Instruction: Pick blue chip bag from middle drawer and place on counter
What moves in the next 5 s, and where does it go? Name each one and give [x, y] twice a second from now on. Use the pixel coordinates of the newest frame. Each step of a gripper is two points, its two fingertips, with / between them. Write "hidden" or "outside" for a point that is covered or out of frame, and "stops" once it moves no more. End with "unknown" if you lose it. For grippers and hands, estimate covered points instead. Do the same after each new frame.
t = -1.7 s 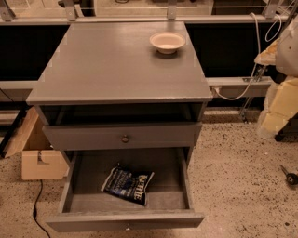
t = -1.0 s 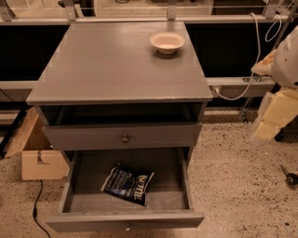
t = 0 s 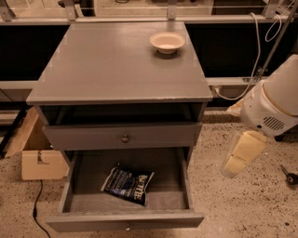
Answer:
robot gripper: [226, 175]/[227, 111] [204, 195]/[210, 136] [175, 211]/[189, 160] [160, 206]/[178, 160] [153, 204]/[173, 160] [149, 204]/[168, 161] [142, 201]/[162, 162] [138, 194]/[157, 159] [133, 192]/[151, 159] [131, 190]/[143, 167] [129, 187]/[134, 176]

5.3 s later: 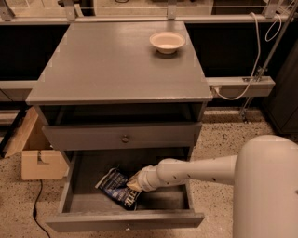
blue chip bag: [121, 188] [121, 189] [125, 188] [127, 187] [128, 178] [130, 164] [133, 150] [134, 142] [136, 119] [140, 88] [141, 83]
robot gripper: [127, 185]/[129, 181] [127, 185]/[128, 182] [132, 185]/[133, 181] [134, 184]/[135, 180] [137, 176]/[138, 172] [140, 163]/[141, 159] [144, 148]/[145, 143] [145, 139]/[146, 134] [148, 115]/[149, 111] [152, 84]/[153, 78] [150, 77]/[151, 72]

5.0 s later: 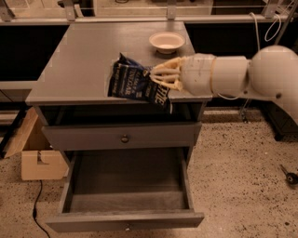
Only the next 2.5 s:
blue chip bag: [141, 83] [142, 62] [149, 57] [153, 58] [156, 61] [156, 63]
robot gripper: [150, 77]/[151, 72] [151, 55]/[152, 51] [156, 48]/[157, 44] [161, 50]/[162, 44] [166, 61]/[173, 30] [169, 69]/[182, 16]

